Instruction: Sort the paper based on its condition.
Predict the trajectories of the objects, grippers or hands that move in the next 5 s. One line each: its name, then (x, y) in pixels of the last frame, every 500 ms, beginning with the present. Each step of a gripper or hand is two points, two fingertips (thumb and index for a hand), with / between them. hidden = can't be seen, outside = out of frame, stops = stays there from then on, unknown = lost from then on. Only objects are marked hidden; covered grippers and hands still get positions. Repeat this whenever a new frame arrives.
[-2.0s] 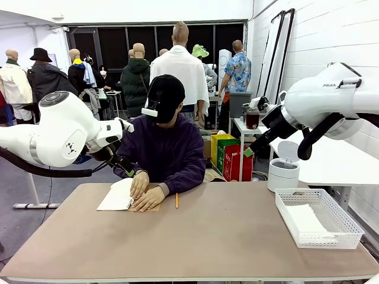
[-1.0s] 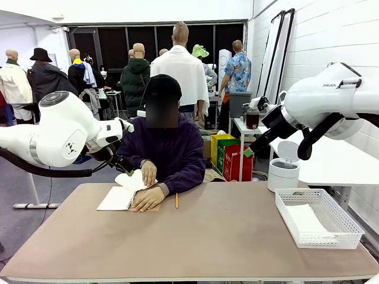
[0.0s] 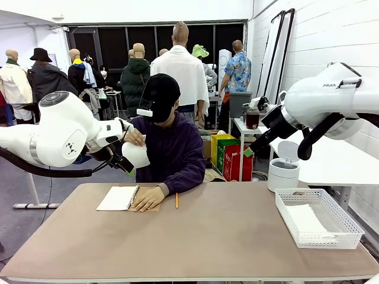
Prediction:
white notebook page: (136, 153) (136, 176) (143, 179) (145, 177) (141, 176) (141, 171) (140, 166) (140, 163) (141, 165) (146, 168) (161, 191)
hand on the left: (143, 140)/(142, 146) (132, 170)/(134, 174) (98, 180)/(97, 195) (98, 177)/(97, 193) (129, 176)/(142, 186) (133, 170)/(144, 178) (137, 164)/(145, 170) (139, 159)/(146, 162) (139, 155)/(143, 155) (149, 151)/(142, 158) (140, 164)/(131, 174)
hand on the right: (139, 198)/(131, 207) (143, 176)/(137, 184) (150, 178)/(152, 182) (149, 177)/(150, 180) (146, 176)/(148, 179) (145, 168)/(143, 171) (143, 161)/(138, 162) (142, 155)/(135, 157) (142, 155)/(136, 162) (144, 158)/(140, 162) (155, 179)/(158, 185)

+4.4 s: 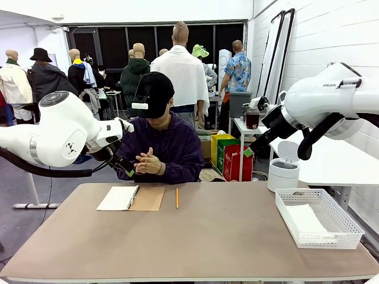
white notebook page: (143, 164) (158, 187) (173, 210) (182, 224) stops
right robot gripper: (246, 154)/(245, 153) (246, 154)/(245, 153) (246, 154)/(245, 153) (246, 154)/(245, 153) (246, 154)/(245, 153) (243, 156)/(243, 154) (231, 162)/(230, 160) (211, 180)/(211, 178) (206, 186)/(206, 184) (202, 191)/(202, 189) (191, 206)/(191, 204)
hand on the left: (150, 148)/(144, 154) (142, 161)/(133, 171) (133, 175)/(123, 187) (126, 182)/(115, 195) (123, 181)/(113, 192) (121, 182)/(112, 191) (124, 191)/(121, 198) (125, 194)/(124, 200) stops
hand on the right: (142, 154)/(136, 157) (153, 175)/(155, 180) (164, 196)/(173, 203) (172, 204)/(184, 212) (173, 195)/(183, 201) (174, 188)/(182, 191) (173, 188)/(180, 191) (151, 183)/(152, 188) (135, 190)/(133, 198) (133, 194)/(130, 200) (133, 194)/(130, 200)

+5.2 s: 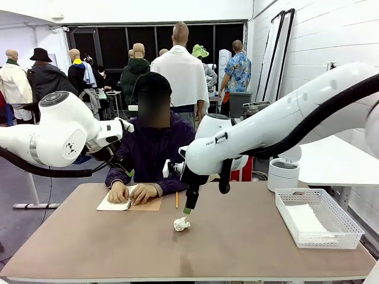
white notebook page: (181, 224) (181, 224) (181, 224) (181, 224) (181, 224) (181, 224) (181, 224) (189, 214) (209, 188) (241, 168) (246, 166)
right robot gripper: (187, 214)/(187, 211) (187, 219)/(187, 211) (186, 221)/(186, 212) (183, 225)/(184, 216) (181, 230)/(181, 221) (181, 232)/(181, 222) (181, 231)/(181, 224) (189, 220)/(189, 215) (210, 193)/(209, 189) (242, 173)/(241, 170) (246, 171)/(245, 168)
hand on the right: (133, 193)/(130, 199) (134, 194)/(131, 200) (134, 195)/(131, 200) (135, 196)/(132, 199) (137, 193)/(135, 197) (139, 183)/(137, 191) (139, 181)/(136, 189) (136, 189)/(134, 194) (132, 195)/(129, 200) stops

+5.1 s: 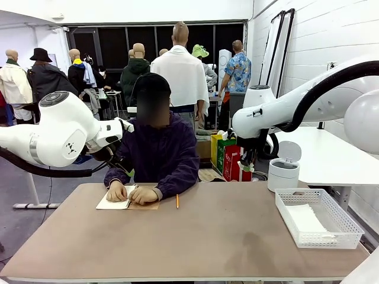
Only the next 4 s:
white notebook page: (246, 166) (256, 157) (266, 156) (275, 156) (279, 158) (281, 162) (283, 165) hidden hidden
right robot gripper: (246, 171)/(245, 168) (257, 162)/(256, 159) (266, 160)/(264, 157) (276, 159)/(273, 157) (280, 161)/(277, 159) (281, 164)/(279, 162) (282, 167)/(280, 165) (287, 167)/(277, 165) (288, 166)/(277, 165)
hand on the right: (131, 195)/(129, 199) (133, 196)/(129, 201) (134, 197)/(129, 202) (134, 197)/(130, 204) (136, 193)/(133, 199) (137, 185)/(137, 190) (139, 176)/(141, 180) (155, 183)/(154, 188) (158, 187)/(159, 192)

